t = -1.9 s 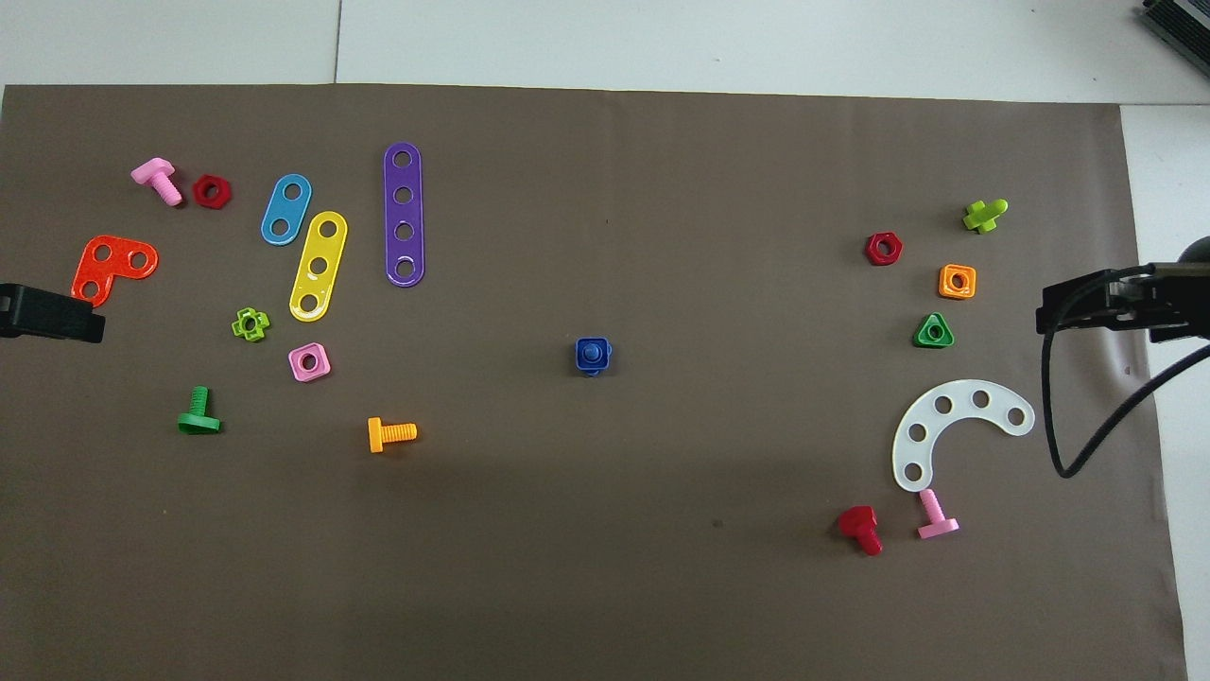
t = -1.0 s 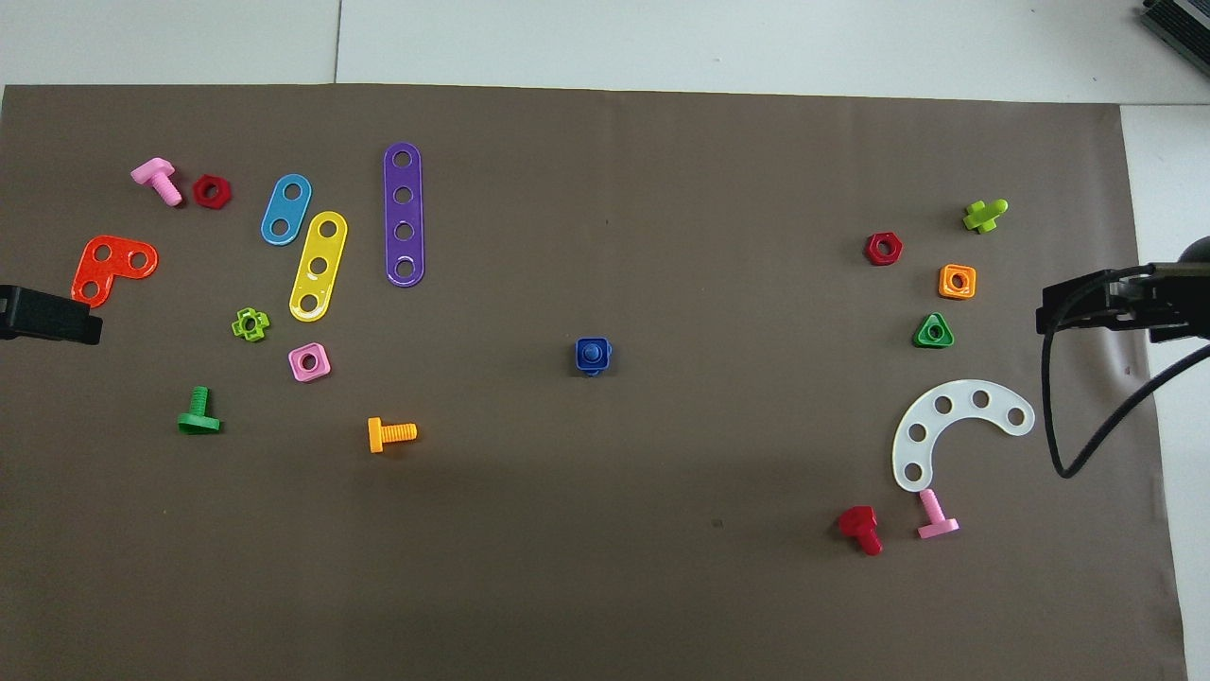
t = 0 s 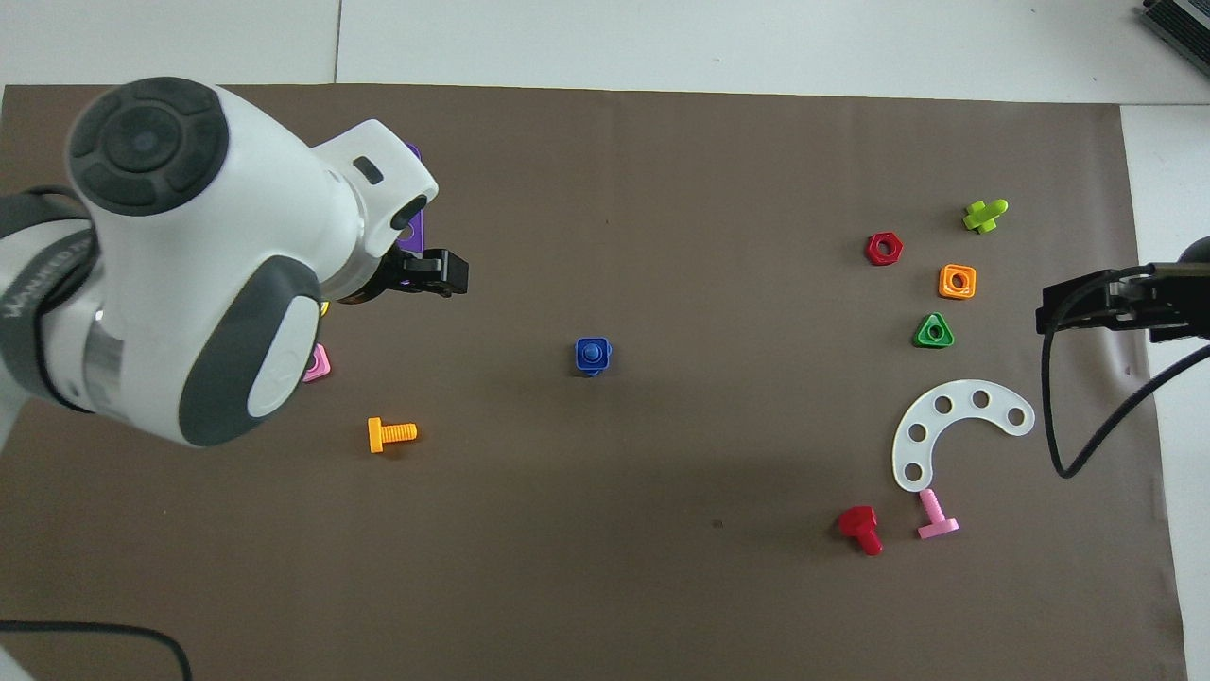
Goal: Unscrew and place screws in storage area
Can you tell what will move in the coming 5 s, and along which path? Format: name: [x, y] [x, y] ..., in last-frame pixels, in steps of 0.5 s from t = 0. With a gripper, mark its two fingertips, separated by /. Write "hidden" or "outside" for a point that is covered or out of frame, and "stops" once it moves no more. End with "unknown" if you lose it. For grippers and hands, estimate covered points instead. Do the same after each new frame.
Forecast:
blue square nut: [592, 354] [592, 354] [592, 354] hidden hidden hidden hidden hidden [497, 329] [387, 320] [371, 329]
robot's left gripper: [440, 281]/[351, 278] [559, 298]/[482, 296] [607, 318]/[537, 314] [615, 342]/[550, 336] [616, 353]/[555, 347] [606, 353]/[574, 350] [606, 348]/[574, 347] [601, 339]/[567, 338] [533, 329]/[499, 331] [390, 310]/[356, 312] [381, 321]/[349, 323]
robot's right gripper: [1154, 328]/[1046, 320] [1154, 328]/[1046, 320] [1154, 328]/[1046, 320] [1154, 328]/[1046, 320] [1153, 328]/[1046, 320] [1153, 328]/[1046, 320] [1153, 328]/[1045, 321] [1152, 328]/[1045, 321] [1139, 324]/[1032, 318] [958, 305]/[859, 295] [732, 303]/[648, 291]

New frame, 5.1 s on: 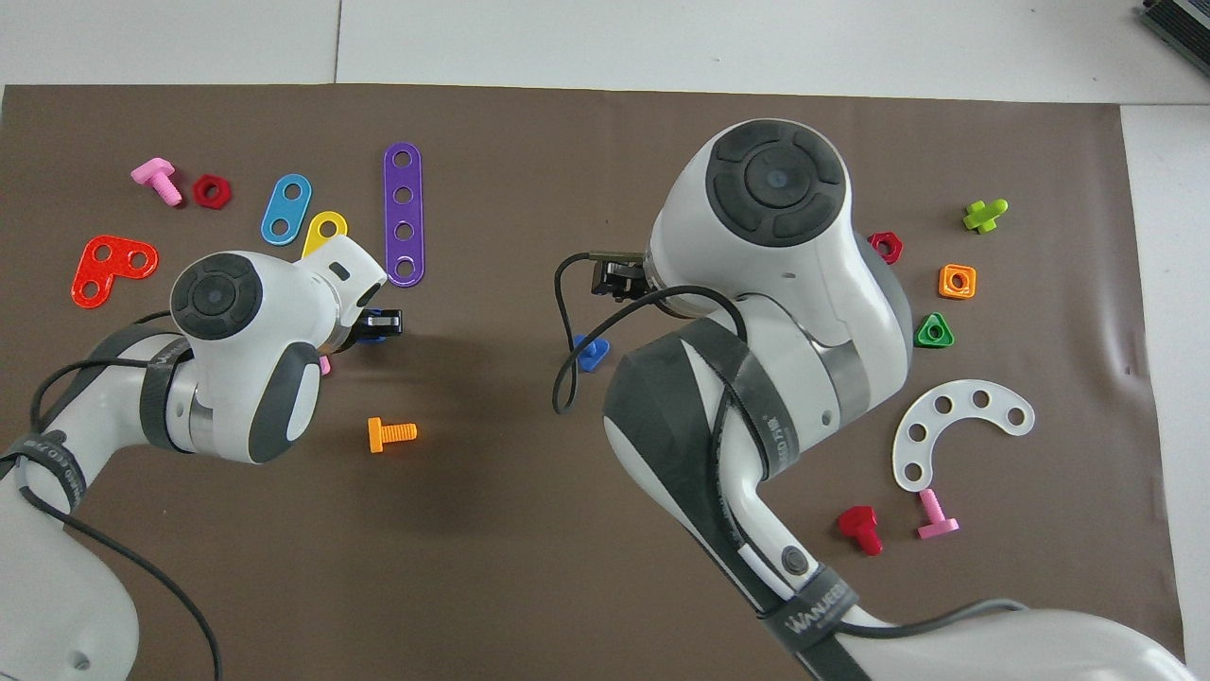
blue triangular-head screw: [590, 354] [590, 354] hidden hidden hidden hidden hidden hidden hidden [806, 281] [860, 308]
robot's left gripper: [383, 323]/[351, 325] [396, 320]/[330, 318] [339, 278]/[260, 277] [167, 257]/[66, 249] [84, 287]/outside [92, 309]/outside [83, 300]/outside [85, 308]/outside stops
robot's right gripper: [709, 303]/[627, 293] [646, 312]/[569, 307] [619, 330]/[551, 329] [618, 350]/[556, 350] [613, 348]/[568, 348] [605, 349]/[578, 349] [599, 349]/[585, 349] [600, 350]/[586, 350] [671, 302]/[656, 300] [824, 266]/[808, 264] [871, 305]/[857, 304]

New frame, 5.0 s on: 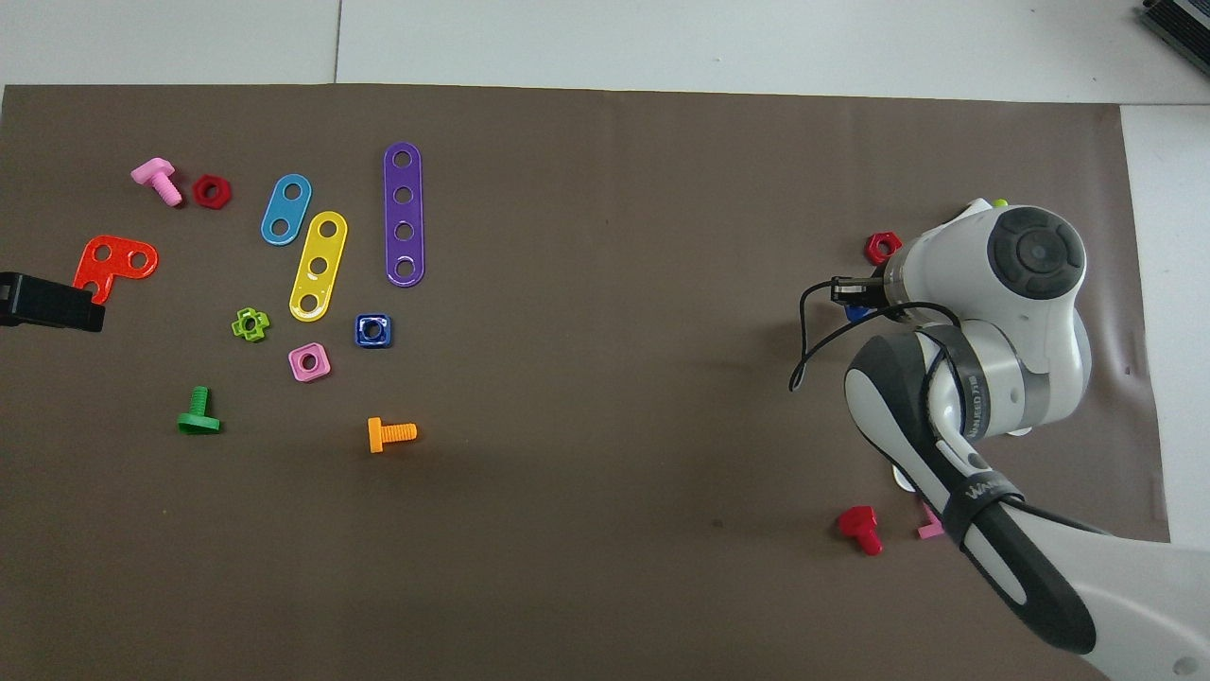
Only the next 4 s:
robot's right gripper: [870, 300]/[856, 300] [872, 324]/[858, 323] [885, 327]/[853, 325] [931, 307]/[860, 301] [1059, 284]/[970, 268] [1166, 310]/[1058, 298] [1174, 321]/[1066, 315] [1178, 327]/[1068, 321] [1165, 326]/[1057, 321]

